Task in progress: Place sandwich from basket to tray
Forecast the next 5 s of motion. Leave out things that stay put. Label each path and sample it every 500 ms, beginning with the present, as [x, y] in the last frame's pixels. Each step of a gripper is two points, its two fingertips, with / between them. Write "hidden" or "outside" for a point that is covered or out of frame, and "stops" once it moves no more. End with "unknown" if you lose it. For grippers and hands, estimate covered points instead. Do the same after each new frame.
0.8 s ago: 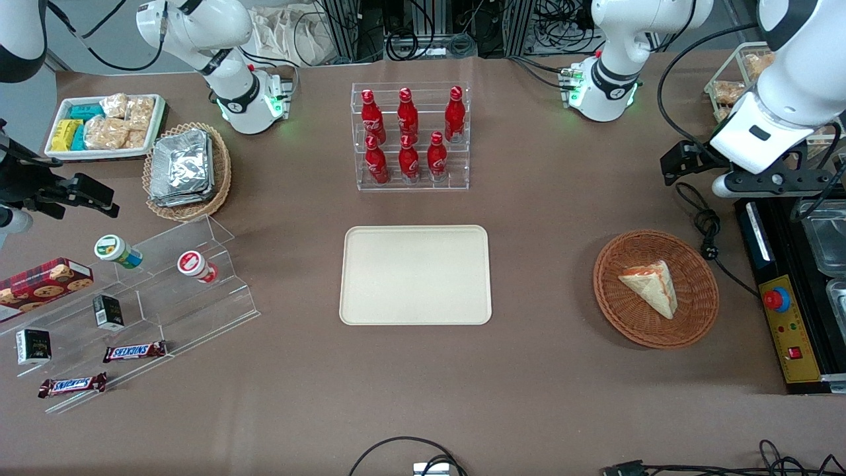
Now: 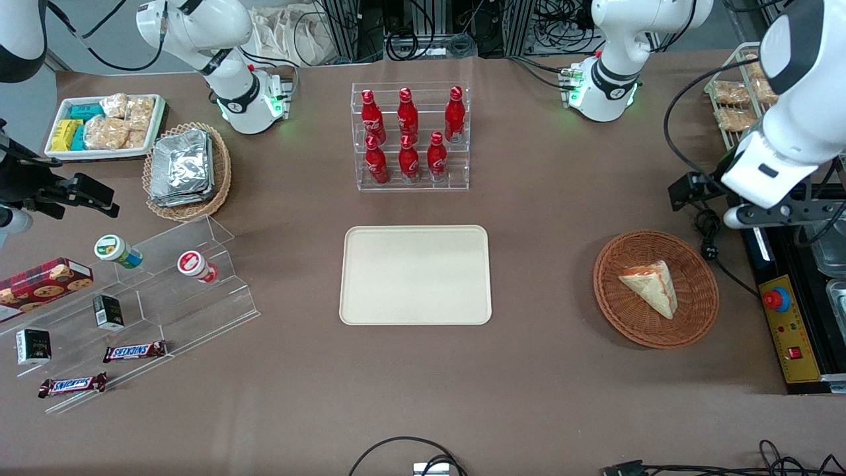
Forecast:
triangular sandwich: [652, 286] [652, 286] [652, 286] [652, 286] [652, 288] [656, 290] [624, 279] [550, 264] [483, 273] [476, 290] [474, 292]
gripper: [676, 210]/[726, 204] [676, 274]/[712, 253] [659, 290]/[688, 267] [648, 294]/[673, 269] [643, 289]/[659, 272] [651, 288]/[657, 283] [642, 260]/[650, 258] [549, 235]/[557, 236] [480, 248]/[487, 249] [478, 273]/[484, 273] [472, 280]/[479, 280]

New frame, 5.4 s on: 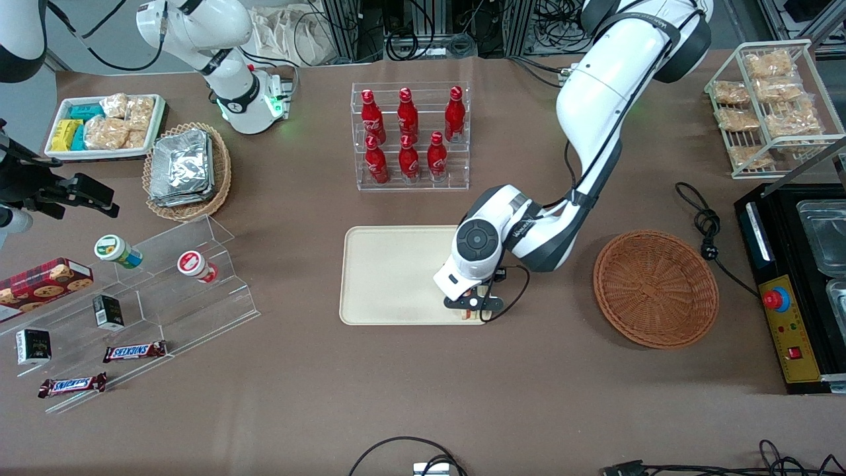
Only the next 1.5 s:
gripper: [463, 280]/[485, 280] [472, 292]/[513, 295] [577, 280]/[627, 281] [683, 226]/[734, 221]

